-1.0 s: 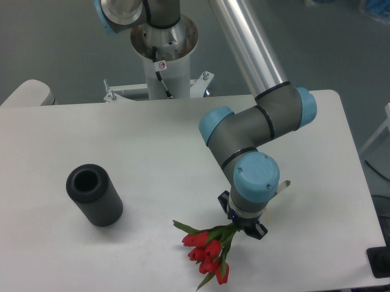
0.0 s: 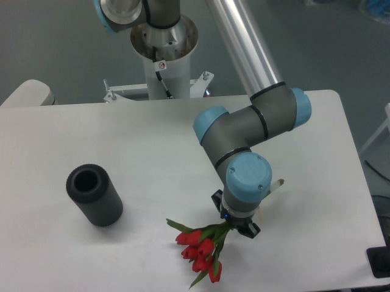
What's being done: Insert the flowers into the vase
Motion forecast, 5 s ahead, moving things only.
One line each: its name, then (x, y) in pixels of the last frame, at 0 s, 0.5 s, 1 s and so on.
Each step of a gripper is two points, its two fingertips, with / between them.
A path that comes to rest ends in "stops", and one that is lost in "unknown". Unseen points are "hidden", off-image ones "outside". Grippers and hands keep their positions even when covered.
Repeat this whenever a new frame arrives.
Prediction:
red tulip bouquet: (218, 238) (185, 240) (152, 243) (92, 229) (54, 209) (43, 189) (40, 172) (41, 166) (42, 162) (48, 163) (60, 168)
gripper: (231, 223)/(231, 222) (211, 225)/(211, 225) (165, 227)/(165, 227) (118, 218)/(118, 218) (71, 204)/(71, 204) (52, 192)/(52, 192) (52, 178)/(51, 176) (51, 175)/(49, 171) (53, 173)/(51, 168) (61, 177)/(57, 170) (67, 180)/(63, 169)

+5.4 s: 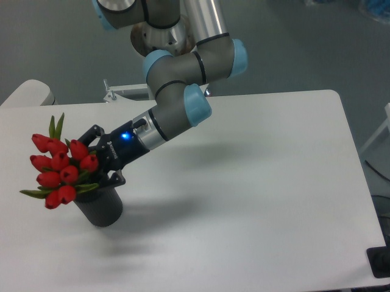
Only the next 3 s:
red tulip bouquet: (69, 172) (79, 175) (84, 176) stops
gripper: (74, 188)/(66, 166) (100, 195)/(85, 161) (135, 198)/(115, 166) (195, 202)/(167, 175) (252, 223)/(222, 200) (267, 225)/(238, 202) (270, 232)/(244, 207)

